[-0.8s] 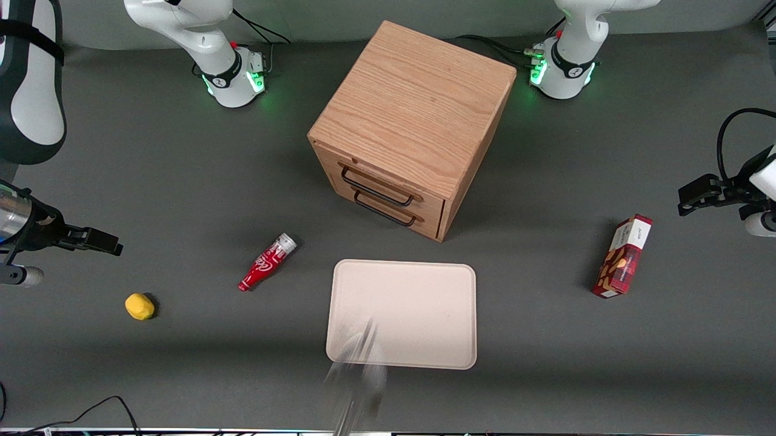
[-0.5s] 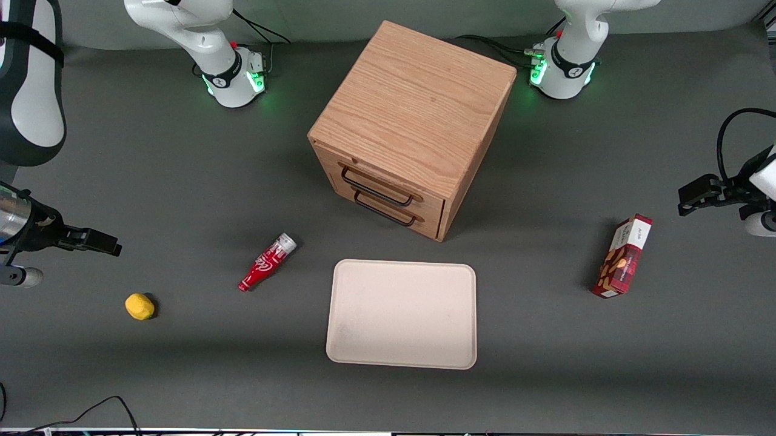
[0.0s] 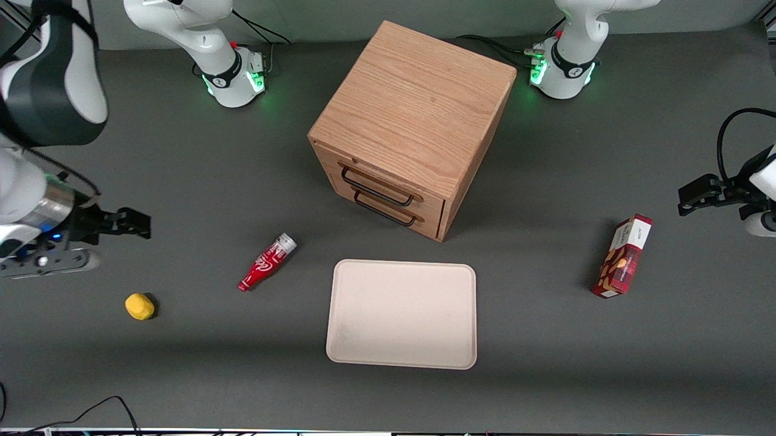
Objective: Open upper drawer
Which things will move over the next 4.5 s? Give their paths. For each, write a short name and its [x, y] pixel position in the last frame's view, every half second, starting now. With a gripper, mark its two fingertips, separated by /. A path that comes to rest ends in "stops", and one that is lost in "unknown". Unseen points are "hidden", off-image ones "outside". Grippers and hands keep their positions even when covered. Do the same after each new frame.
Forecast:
wooden upper drawer with black handle: [406, 128] [406, 128] [406, 128] [406, 128] [403, 135] [399, 142] [387, 165] [358, 220] [353, 230] [353, 230]
left gripper: [150, 235]/[149, 219] [213, 217]/[211, 198] [290, 203]/[284, 188] [367, 190]/[357, 178] [372, 196]/[363, 187] [371, 204]/[363, 197] [359, 228]/[352, 223] [327, 284]/[320, 277] [309, 285]/[301, 266] [253, 256]/[249, 233]

